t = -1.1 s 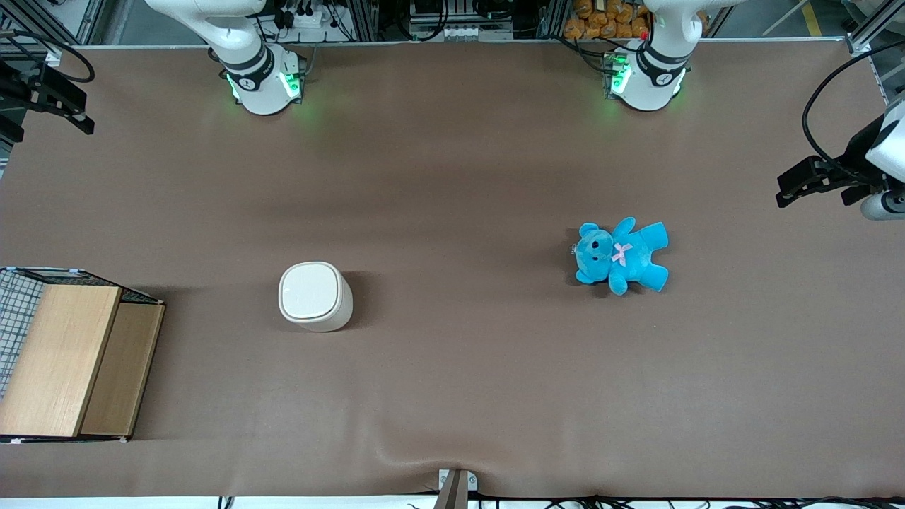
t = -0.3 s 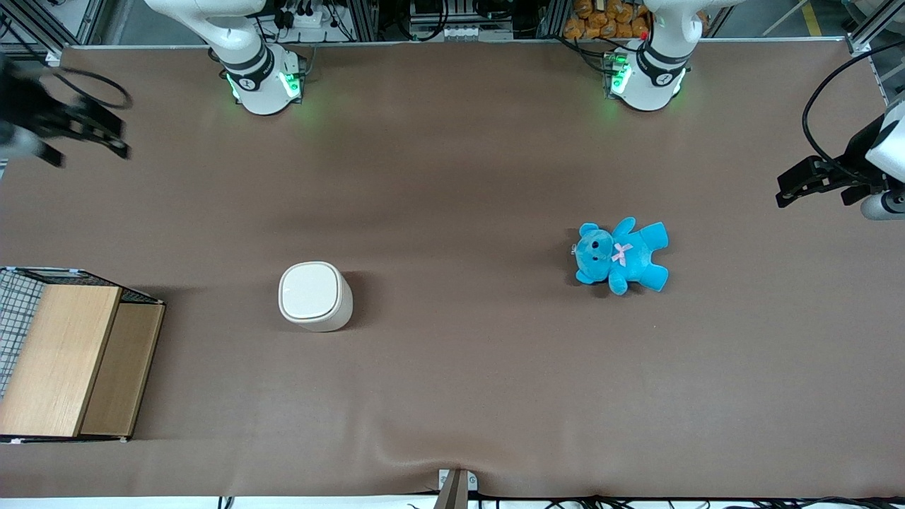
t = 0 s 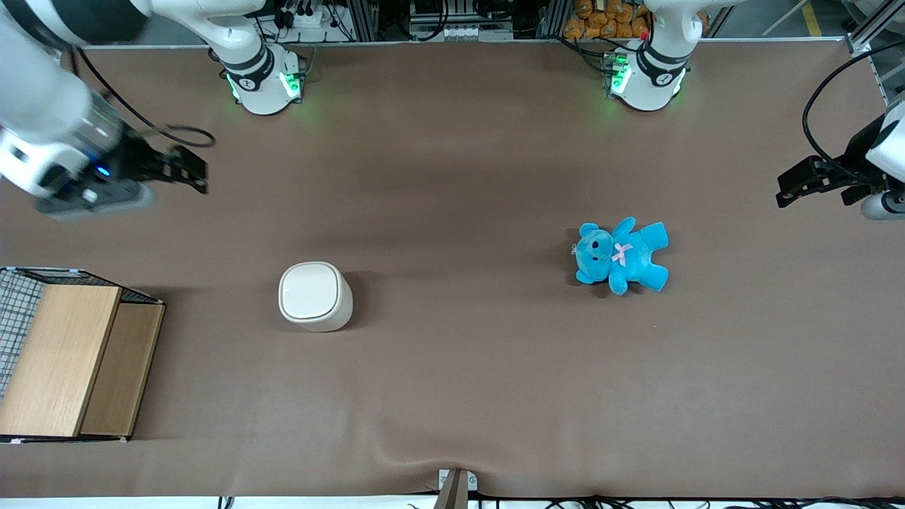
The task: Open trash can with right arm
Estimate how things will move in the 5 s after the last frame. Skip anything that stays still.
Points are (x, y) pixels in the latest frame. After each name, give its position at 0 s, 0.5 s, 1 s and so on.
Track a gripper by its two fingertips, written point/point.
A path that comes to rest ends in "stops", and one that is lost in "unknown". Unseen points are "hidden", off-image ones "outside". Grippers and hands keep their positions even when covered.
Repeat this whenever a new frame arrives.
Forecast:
gripper: (150, 199)/(204, 190) (245, 237)/(260, 236) (271, 260)/(272, 260) (271, 275)/(271, 275) (278, 295)/(279, 295) (282, 300)/(282, 300) (283, 299)/(283, 299) (285, 297)/(286, 297) (286, 298)/(286, 298) (284, 295)/(284, 295) (239, 277)/(272, 275)

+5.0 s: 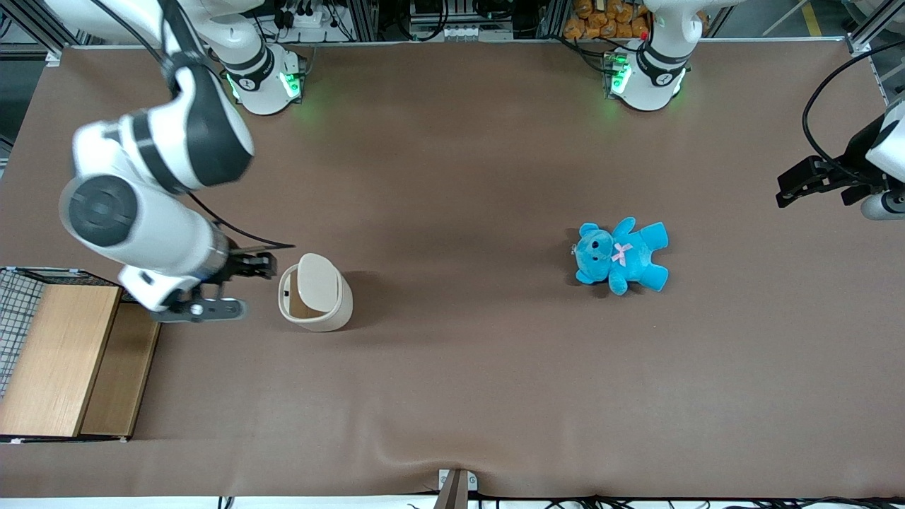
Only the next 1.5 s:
gripper: (231, 275)/(267, 273) (117, 226)/(176, 225) (80, 176)/(141, 172) (79, 172)/(138, 165)

